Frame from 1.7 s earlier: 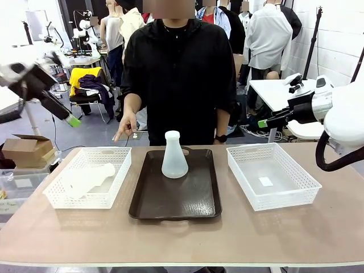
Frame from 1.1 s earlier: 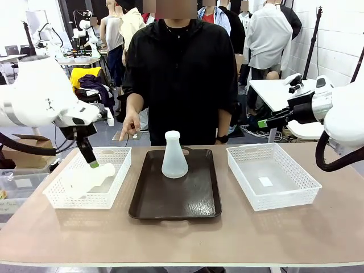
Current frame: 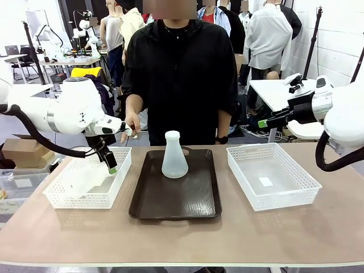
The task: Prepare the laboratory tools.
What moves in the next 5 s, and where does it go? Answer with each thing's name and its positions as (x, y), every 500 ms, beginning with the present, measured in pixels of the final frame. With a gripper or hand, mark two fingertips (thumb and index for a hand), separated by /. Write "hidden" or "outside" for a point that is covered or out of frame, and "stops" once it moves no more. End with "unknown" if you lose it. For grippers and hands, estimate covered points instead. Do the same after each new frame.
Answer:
translucent white conical flask: (87, 180) (87, 180) (87, 180) (87, 180) (88, 180) (88, 180) (88, 180) (88, 180) (88, 180) (86, 177) (82, 168)
human hand on the left: (138, 132)/(122, 143) (139, 132)/(123, 143) (140, 131)/(125, 143) (140, 131)/(125, 143) (141, 131)/(126, 143) (140, 131)/(125, 143) (139, 131)/(125, 143) (152, 120)/(146, 126) (162, 125)/(160, 135) (167, 130)/(167, 143) (169, 130)/(167, 141)
robot's left gripper: (113, 173)/(104, 161) (112, 174)/(103, 163) (111, 177)/(102, 166) (114, 178)/(105, 168) (112, 178)/(107, 171) stops

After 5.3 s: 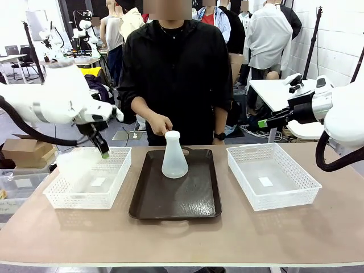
translucent white conical flask: (80, 163) (100, 128) (122, 122) (146, 151) (157, 166) (162, 181) (173, 178) (177, 177) stops
robot's left gripper: (107, 160)/(101, 153) (123, 117)/(119, 110) (131, 105)/(136, 94) (155, 133)/(162, 124) (165, 150)/(172, 141) (168, 167)/(174, 157) (179, 162)/(182, 152) (185, 163)/(188, 153) (184, 162)/(186, 152) (177, 163)/(181, 148) (170, 163)/(177, 149)

